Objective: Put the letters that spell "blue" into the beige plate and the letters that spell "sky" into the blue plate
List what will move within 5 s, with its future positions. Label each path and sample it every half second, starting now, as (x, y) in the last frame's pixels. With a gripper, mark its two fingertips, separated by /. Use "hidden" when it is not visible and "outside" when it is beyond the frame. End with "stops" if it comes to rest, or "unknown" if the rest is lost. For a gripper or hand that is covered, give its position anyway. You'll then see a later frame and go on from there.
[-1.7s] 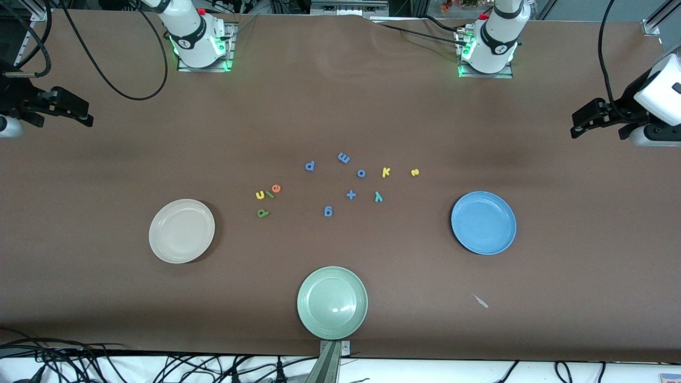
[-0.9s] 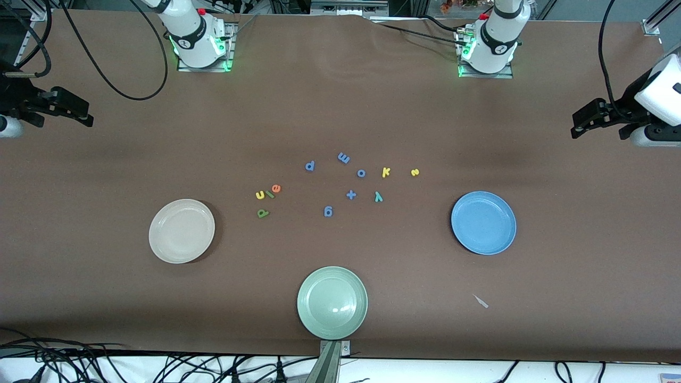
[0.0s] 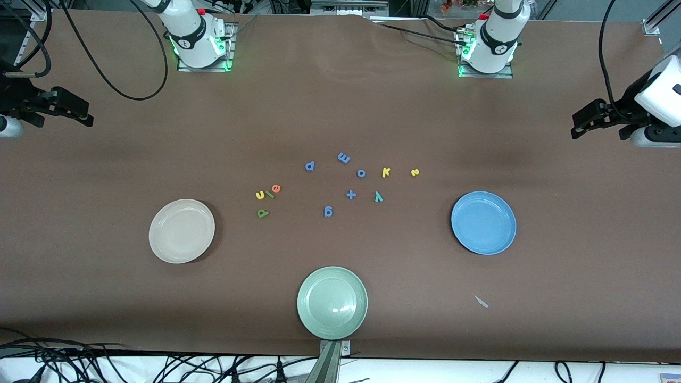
robot's left gripper: (574, 134)/(619, 135) (574, 134)/(618, 135) (574, 134)/(618, 135) (574, 134)/(618, 135) (574, 134)/(618, 135) (574, 134)/(618, 135) (574, 134)/(618, 135) (573, 134)/(618, 135) (573, 134)/(618, 135) (567, 133)/(610, 135) (527, 140)/(567, 146)
robot's right gripper: (45, 123)/(90, 123) (45, 123)/(90, 123) (45, 123)/(90, 123) (45, 123)/(90, 123) (45, 123)/(90, 123) (44, 123)/(89, 123) (44, 123)/(89, 123) (44, 123)/(89, 123) (42, 123)/(87, 123) (50, 130)/(93, 131) (131, 156)/(169, 154)

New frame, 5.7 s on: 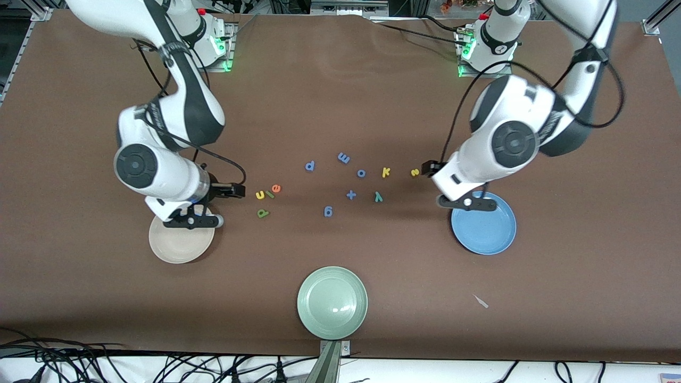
green letter b: (263, 213) (263, 213) hidden hidden hidden hidden hidden hidden hidden (189, 228) (189, 228)
teal letter y: (378, 197) (378, 197) hidden hidden hidden hidden hidden hidden hidden (475, 218) (475, 218)
robot's left gripper: (431, 173)/(465, 176) (387, 186)/(417, 187) (369, 200)/(396, 197) (367, 199)/(386, 197) (375, 199)/(383, 199) (403, 198)/(411, 198) (466, 212)/(474, 215) (460, 208)/(484, 217) (414, 184)/(443, 190) (398, 169)/(425, 173) (402, 169)/(427, 169)
robot's right gripper: (206, 195)/(238, 195) (233, 206)/(262, 207) (244, 212)/(271, 215) (251, 215)/(273, 217) (256, 214)/(267, 216) (247, 213)/(258, 214) (201, 215)/(213, 213) (193, 212)/(211, 210) (203, 208)/(225, 210) (241, 197)/(261, 206) (252, 193)/(269, 203)

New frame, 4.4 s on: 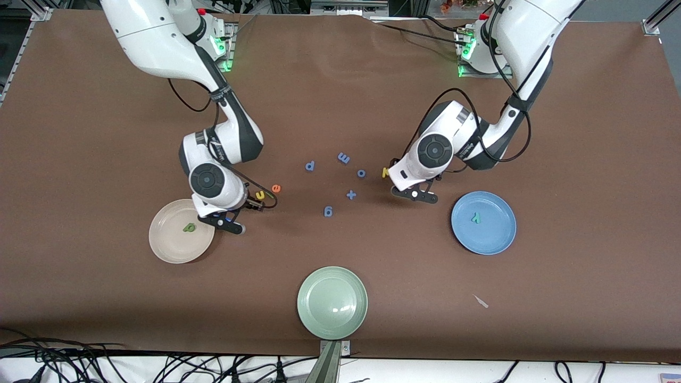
yellow letter u: (260, 195) hidden hidden hidden hidden hidden hidden hidden (199, 227) stops
robot's left gripper: (399, 169)/(426, 175) (401, 168)/(427, 170) (404, 170)/(423, 169) (409, 170)/(418, 169) (411, 171)/(419, 171) (428, 178)/(437, 178) (473, 193)/(482, 194) (474, 198)/(495, 203) (415, 177)/(444, 180) (380, 166)/(407, 170) (374, 164)/(392, 168)
robot's right gripper: (236, 199)/(256, 207) (249, 194)/(267, 204) (255, 194)/(268, 202) (256, 195)/(264, 199) (233, 200)/(242, 203) (197, 211)/(206, 212) (194, 210)/(206, 212) (217, 204)/(231, 208) (260, 195)/(274, 201) stops

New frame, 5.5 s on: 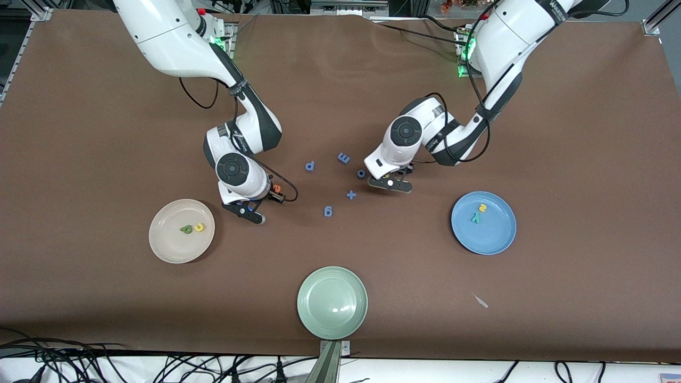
robot's left gripper: (384, 171)/(391, 172) (414, 180)/(421, 181) (472, 199)/(479, 203) (478, 220)/(488, 225) (476, 221)/(503, 236) (499, 200)/(535, 215) (535, 183)/(578, 191) (560, 146)/(604, 148) (552, 129)/(596, 131) stops
robot's right gripper: (265, 193)/(274, 198) (252, 196)/(262, 199) (198, 209)/(209, 210) (185, 208)/(201, 209) (204, 203)/(222, 207) (250, 189)/(267, 196) (268, 185)/(284, 192) (269, 185)/(280, 190) (266, 189)/(273, 192) (208, 204)/(217, 204) (177, 208)/(195, 207)

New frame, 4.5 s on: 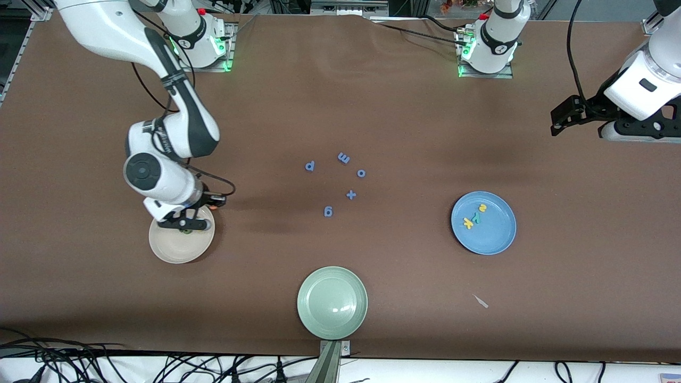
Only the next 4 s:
robot's right gripper: (207, 204)/(216, 205) (176, 208)/(195, 207) (153, 196)/(185, 195) (113, 153)/(152, 151) (93, 132)/(135, 131) (89, 128)/(131, 127) (86, 121)/(129, 120) (86, 125)/(130, 124) (86, 128)/(129, 127)

